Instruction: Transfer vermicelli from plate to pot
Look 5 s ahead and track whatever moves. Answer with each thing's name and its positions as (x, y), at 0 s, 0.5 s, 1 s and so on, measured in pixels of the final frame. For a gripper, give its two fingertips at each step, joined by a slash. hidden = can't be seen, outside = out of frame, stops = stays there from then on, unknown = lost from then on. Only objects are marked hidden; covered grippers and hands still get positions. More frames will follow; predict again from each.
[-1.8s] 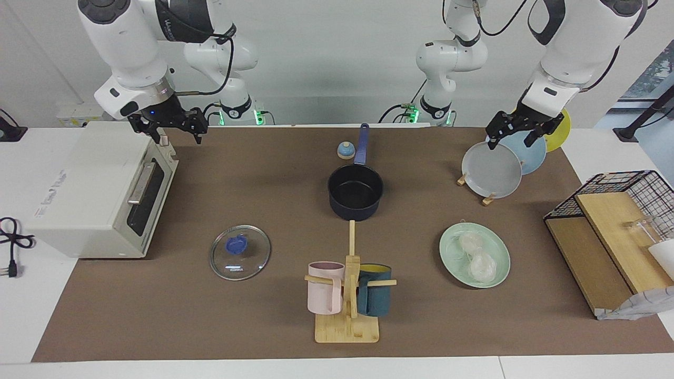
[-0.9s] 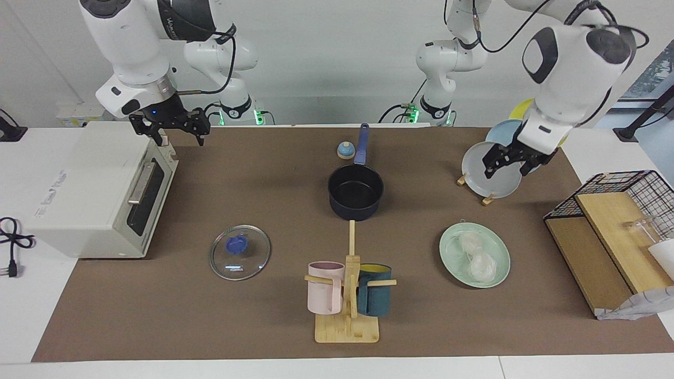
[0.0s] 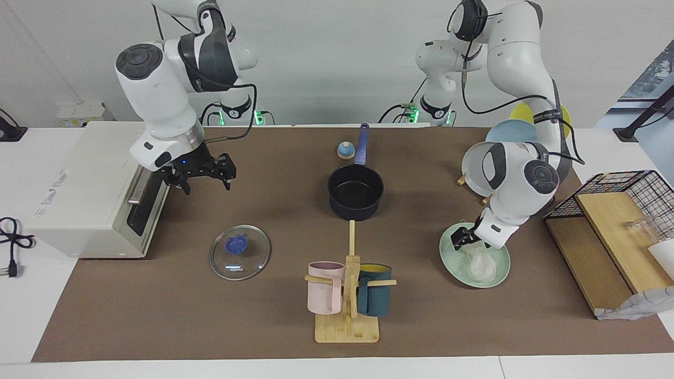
white vermicelli bundle: (477, 258) (480, 261) (479, 231) (422, 187) (377, 180) (366, 192) (365, 197) (358, 193) stops
glass lid with blue knob: (240, 252) (240, 252) (240, 252) (240, 252) (240, 252) (239, 252) (238, 252) (235, 245) (245, 232) (300, 203) (347, 181)
robot's left gripper: (459, 250)/(488, 247) (466, 252)/(478, 251) (471, 223)/(480, 222) (398, 159)/(408, 158) (357, 169)/(365, 168) (355, 186)/(362, 185) (350, 195)/(358, 194) (346, 185)/(367, 182) (392, 159)/(424, 156) (483, 163)/(518, 162) (495, 164)/(530, 163)
robot's right gripper: (202, 209)/(238, 204) (216, 235)/(249, 229) (220, 251)/(251, 244) (224, 255)/(255, 246) (224, 256)/(253, 246) (225, 256)/(249, 248) (227, 256)/(248, 249) (226, 248)/(247, 241) (239, 231)/(261, 223) (295, 199)/(317, 195) (336, 178)/(358, 177)

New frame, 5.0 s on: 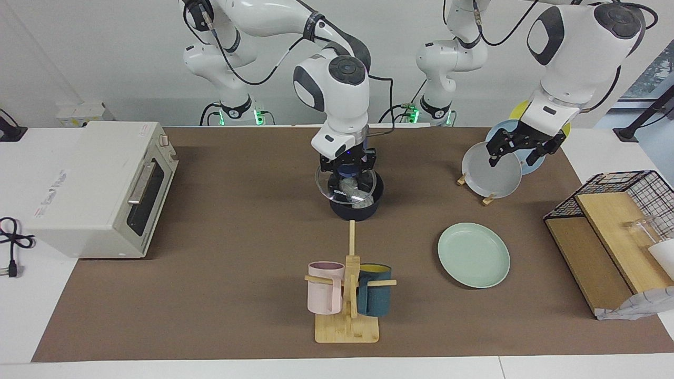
glass lid with blue knob: (347, 181) (353, 184) (357, 185) (359, 186) (361, 186) (360, 186) stops
robot's left gripper: (495, 164)/(530, 163) (500, 156)/(536, 153) (492, 153)/(527, 151) (484, 152)/(518, 150) (485, 152)/(520, 149) (497, 152)/(531, 149) stops
robot's right gripper: (336, 178)/(358, 177) (352, 178)/(372, 178) (350, 181)/(369, 181) (350, 183)/(370, 183) (351, 184)/(372, 184) (350, 185)/(371, 185) (349, 186)/(368, 186) stops

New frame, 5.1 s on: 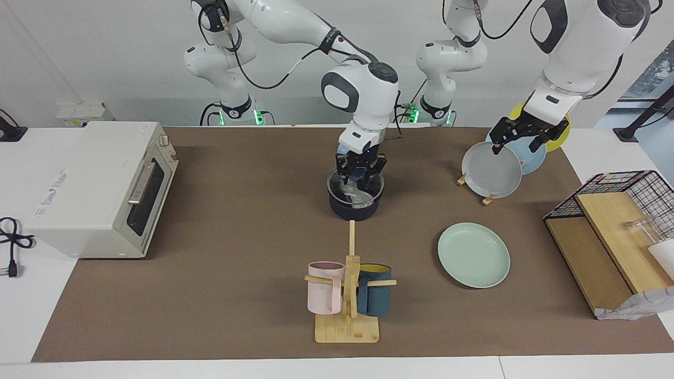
robot's right gripper: (346, 184)/(365, 184) (345, 184)/(364, 184) (345, 186)/(366, 185) (343, 185)/(372, 184) (323, 177)/(356, 178) (251, 147)/(288, 150) (202, 137)/(239, 139) (195, 134)/(232, 135) (177, 141)/(215, 138) (175, 143)/(213, 140) (172, 143)/(209, 141)

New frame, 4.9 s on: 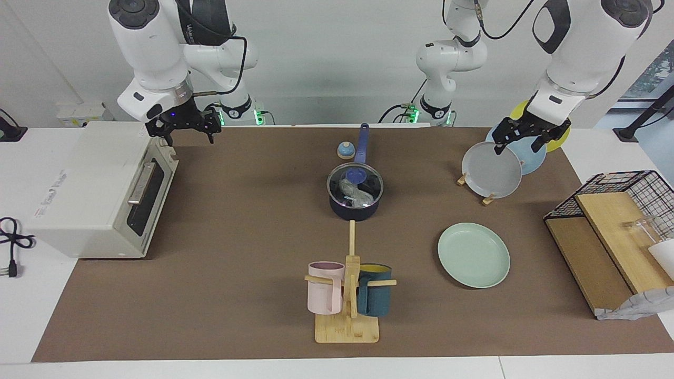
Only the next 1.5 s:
robot's right gripper: (173, 143)/(210, 141) (158, 143)/(196, 141) (153, 139)/(190, 138) (159, 140)/(196, 137)

